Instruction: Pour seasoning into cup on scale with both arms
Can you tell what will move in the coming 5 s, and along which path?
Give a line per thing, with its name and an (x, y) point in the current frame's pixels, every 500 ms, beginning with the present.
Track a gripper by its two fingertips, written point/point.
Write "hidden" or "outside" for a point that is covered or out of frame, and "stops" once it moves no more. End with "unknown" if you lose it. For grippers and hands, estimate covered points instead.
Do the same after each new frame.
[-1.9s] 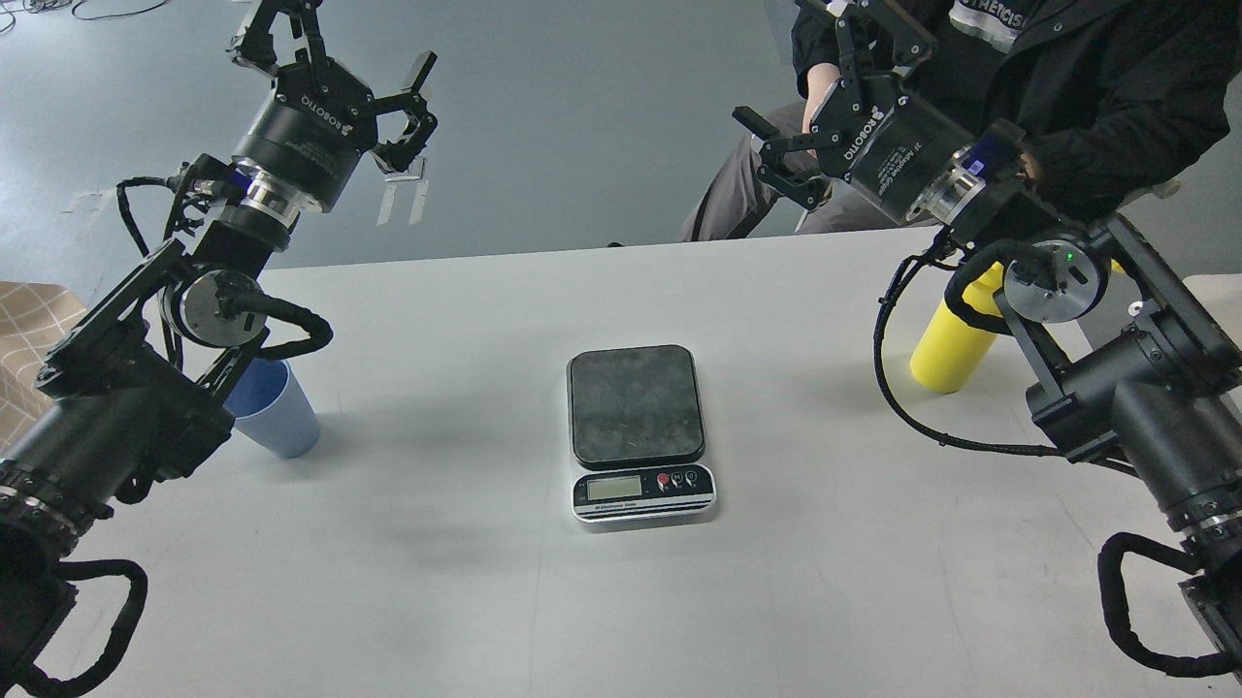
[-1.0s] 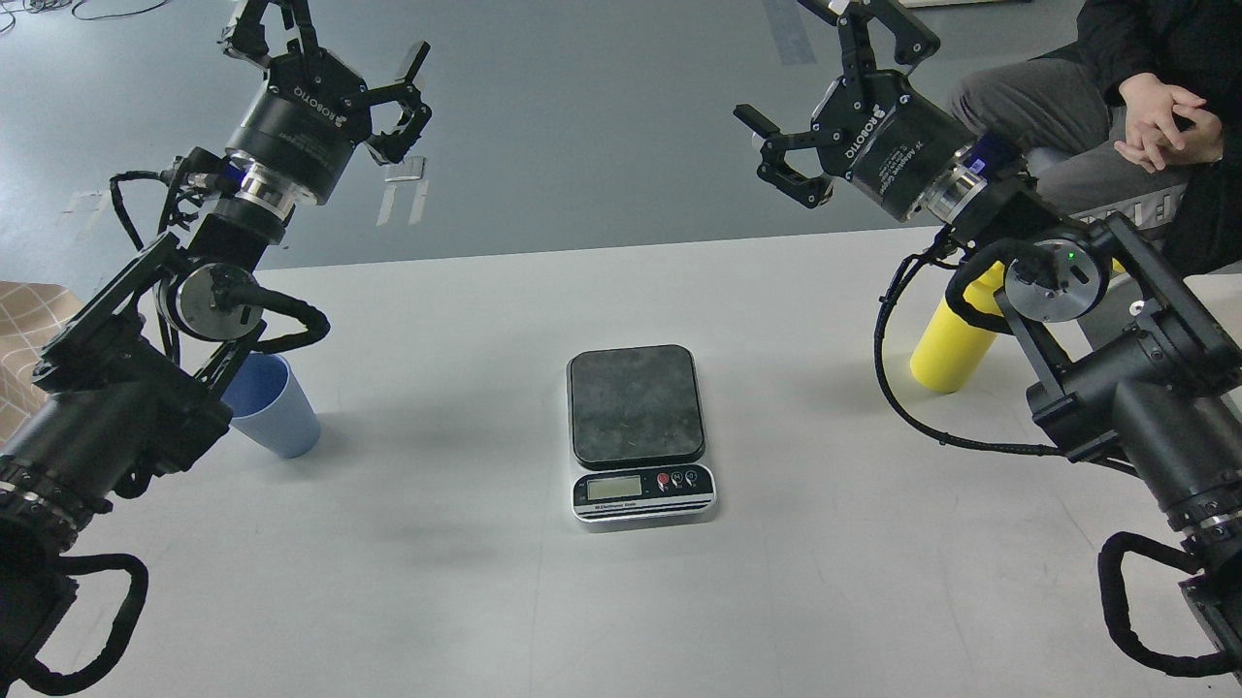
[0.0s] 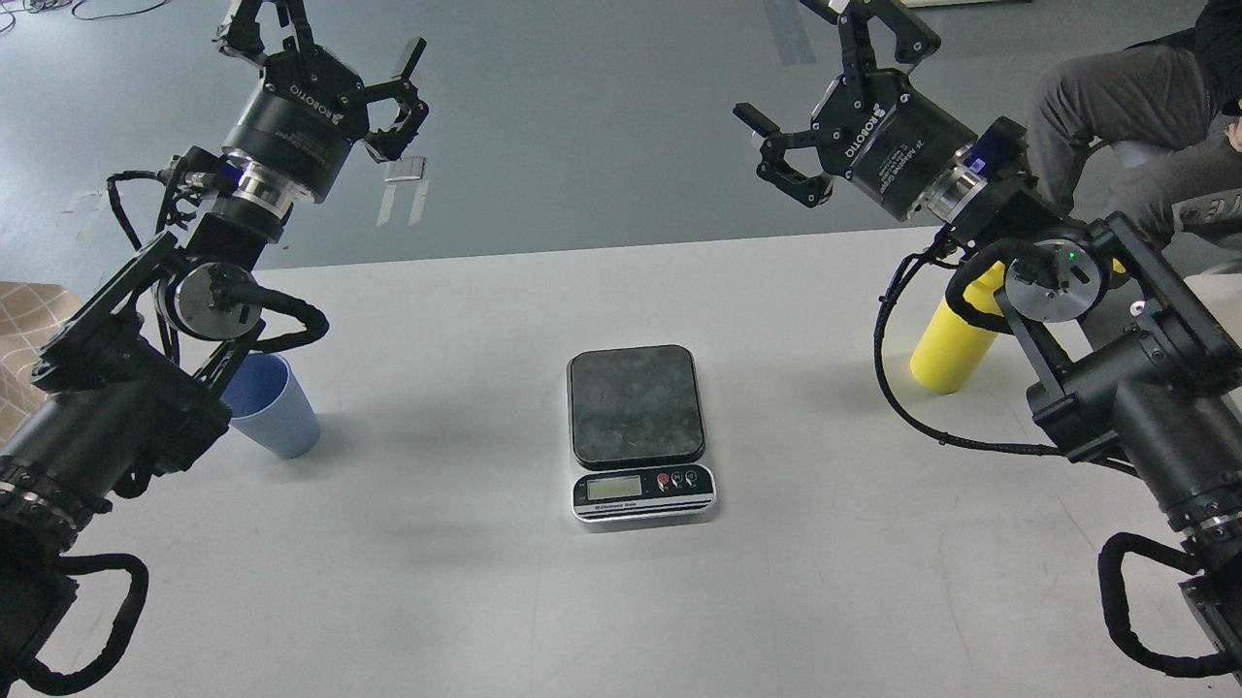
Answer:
robot's left gripper: outside/(406, 34) outside/(406, 35) outside/(406, 36) outside/(407, 37) outside/(405, 36) outside/(406, 36) outside/(404, 36) outside/(397, 34) (436, 52)/(414, 87) (332, 257)/(266, 219) (249, 329)/(182, 301)

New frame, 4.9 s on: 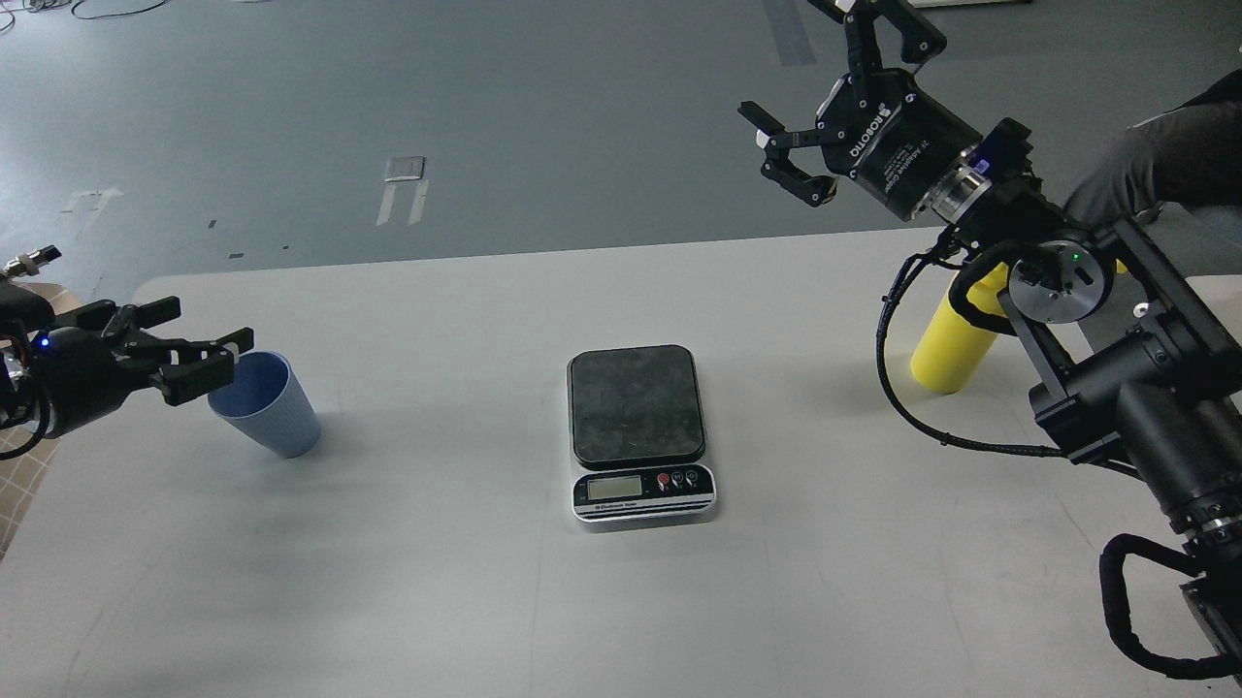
blue ribbed cup: (268, 405) (268, 405) (268, 405) (275, 359) (396, 267) (569, 273) (649, 328) (648, 358) (634, 368) (631, 363) (629, 359)
robot's left gripper: (250, 324)/(183, 295) (248, 349)/(192, 329) (255, 365)/(228, 356) (233, 328)/(233, 328) (338, 185)/(338, 185) (574, 199)/(574, 199) (660, 281)/(660, 281) (641, 295)/(641, 295) (630, 313)/(630, 313) (649, 319)/(619, 288) (662, 287)/(615, 256)
robot's right gripper: outside/(745, 95) (808, 0)/(745, 104) outside/(746, 103) (810, 0)/(746, 104) outside/(751, 99) outside/(761, 88) outside/(762, 83) stops

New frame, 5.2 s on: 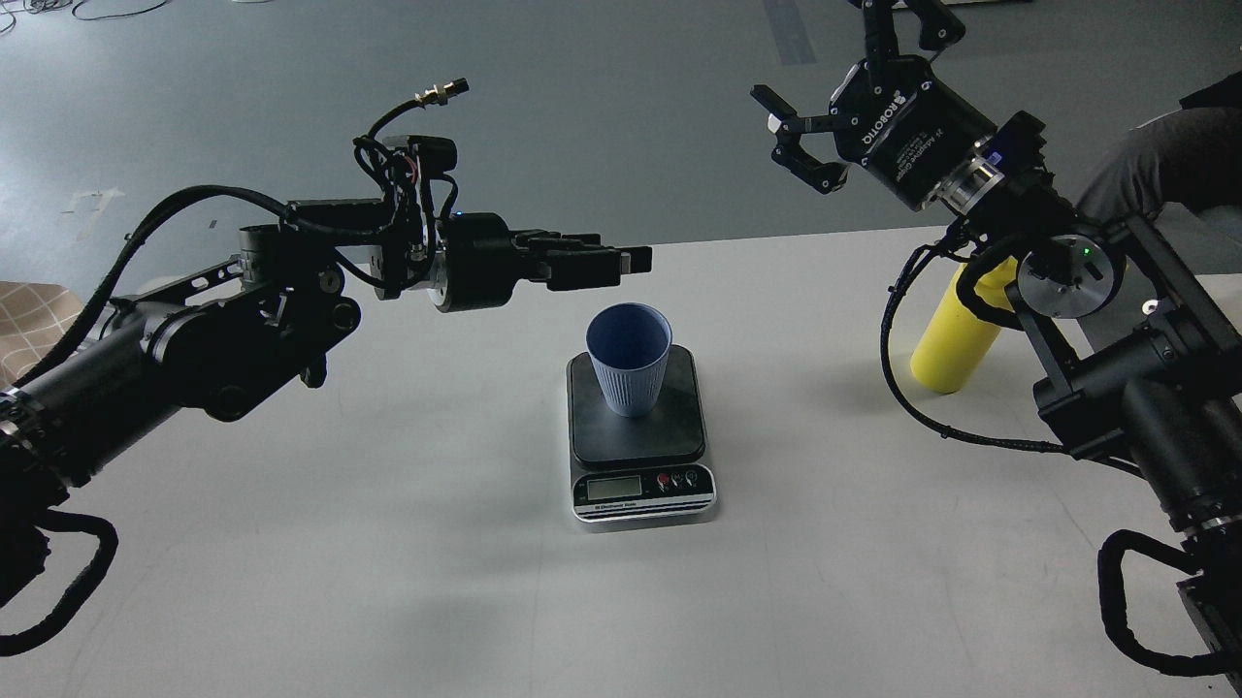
yellow squeeze bottle: (966, 322) (966, 322) (966, 322) (966, 322) (966, 322) (966, 322) (966, 322) (969, 297) (972, 273) (965, 195) (839, 131)
robot's left gripper: (649, 244)/(600, 231) outside/(457, 3) (261, 47)/(347, 114) (252, 51)/(339, 118) (250, 49)/(337, 116) (250, 48)/(337, 115) (243, 46)/(331, 113) (236, 43)/(324, 112) (234, 41)/(323, 109) stops
robot's right gripper: outside/(758, 78) outside/(757, 83) outside/(808, 83) (1108, 177)/(984, 235) (1115, 342)/(1003, 369) (1083, 340)/(984, 357) (1058, 335)/(966, 348) (1018, 299)/(931, 315) (993, 283)/(944, 293) (988, 150)/(935, 183) (791, 117)/(804, 155)

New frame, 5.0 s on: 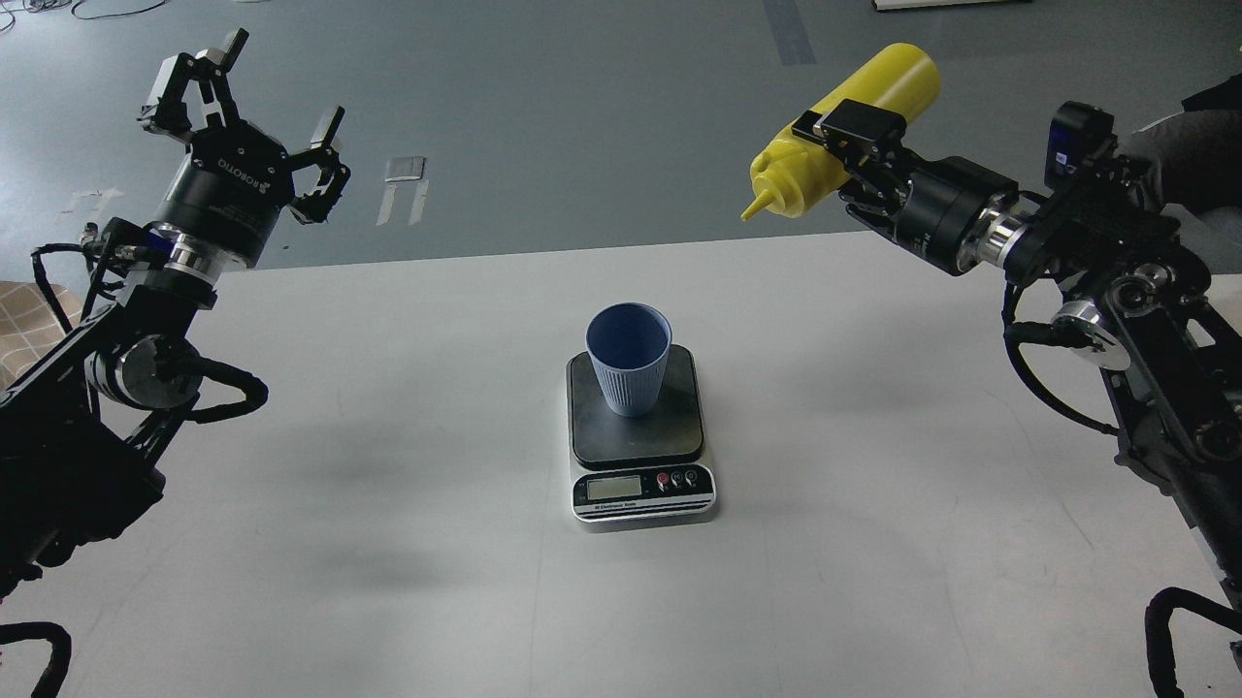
yellow squeeze bottle: (844, 130) (722, 159) (633, 215) (629, 209) (654, 194) (662, 180) (776, 78) (921, 108) (969, 246) (958, 307) (951, 342)
robot's left gripper: (233, 33)/(323, 102) (229, 31)/(320, 100) (223, 28)/(315, 96) (218, 25)/(311, 93) (212, 23)/(306, 92) (198, 18)/(293, 88) (207, 21)/(301, 91) stops
robot's right gripper: (799, 116)/(810, 156) (664, 192)/(710, 183) (591, 253)/(626, 237) (599, 240)/(613, 234) (628, 220)/(628, 220) (642, 191)/(642, 191) (733, 67)/(733, 67) (926, 97)/(926, 97) (972, 217)/(972, 217) (962, 277)/(962, 277) (961, 308)/(947, 310)

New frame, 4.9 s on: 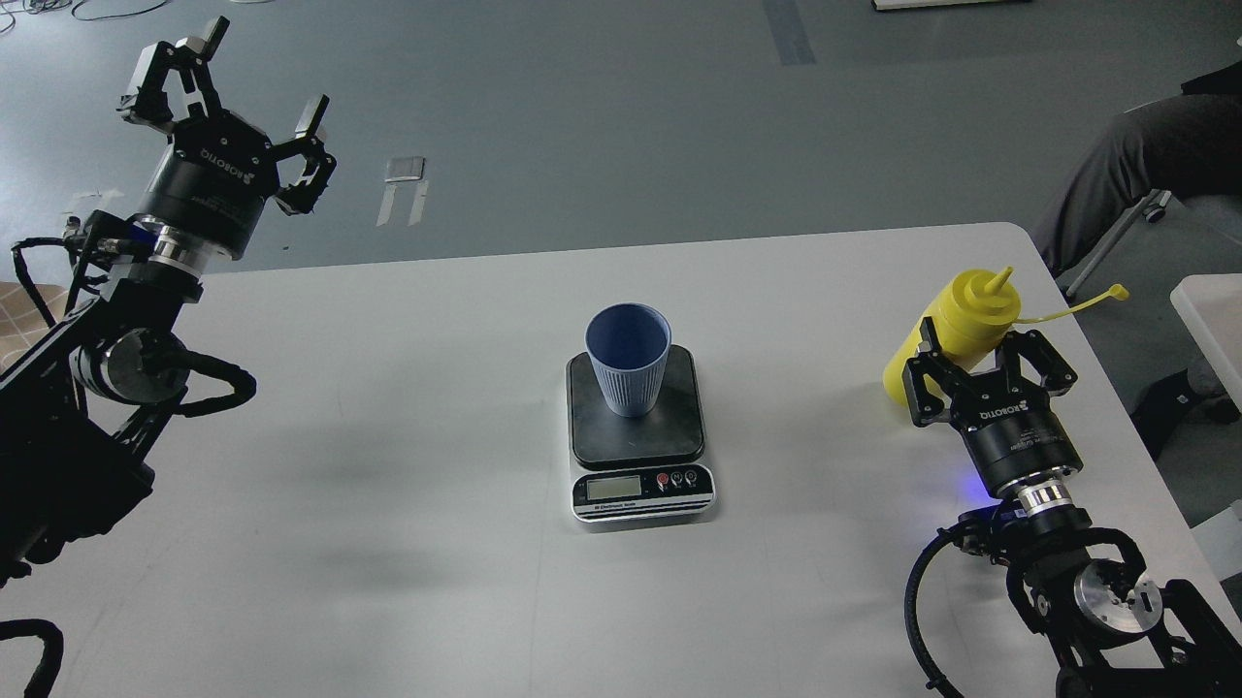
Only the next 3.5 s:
yellow squeeze bottle: (951, 341) (953, 345) (957, 364) stops
robot's left gripper: (214, 21)/(307, 91) (212, 21)/(306, 90) (210, 20)/(303, 90) (211, 20)/(305, 90) (211, 20)/(304, 90) (212, 19)/(306, 89) outside/(315, 4) outside
robot's right gripper: (961, 306)/(948, 309) (991, 311)/(929, 322) (1009, 324)/(924, 337) (1030, 374)/(943, 385) (1012, 390)/(917, 412) (1168, 106)/(1039, 193) outside outside/(791, 26)

